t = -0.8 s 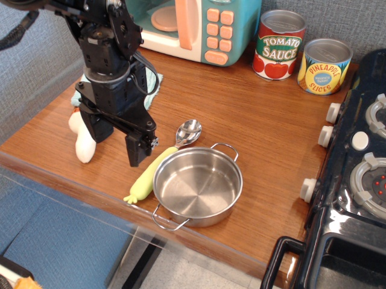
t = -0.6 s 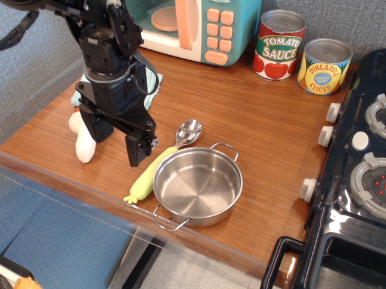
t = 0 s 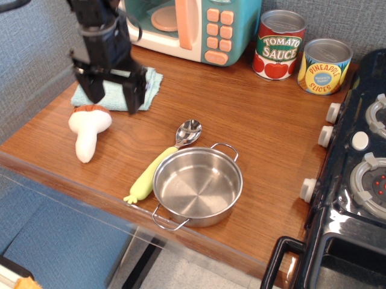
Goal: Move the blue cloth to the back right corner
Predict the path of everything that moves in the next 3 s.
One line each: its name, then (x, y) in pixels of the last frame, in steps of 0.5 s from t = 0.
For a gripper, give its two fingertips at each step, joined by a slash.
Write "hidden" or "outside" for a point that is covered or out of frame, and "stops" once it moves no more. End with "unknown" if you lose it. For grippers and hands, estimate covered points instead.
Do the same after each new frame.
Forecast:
light blue cloth: (118, 87) (118, 87) (118, 87) (142, 91) (205, 107) (242, 114) (264, 118)
black robot gripper: (96, 101)/(133, 112) (85, 83)/(121, 89) (84, 91)/(119, 96) (107, 96)/(141, 103) (169, 107)/(204, 117) (205, 114)/(241, 125) (226, 117)/(264, 129)

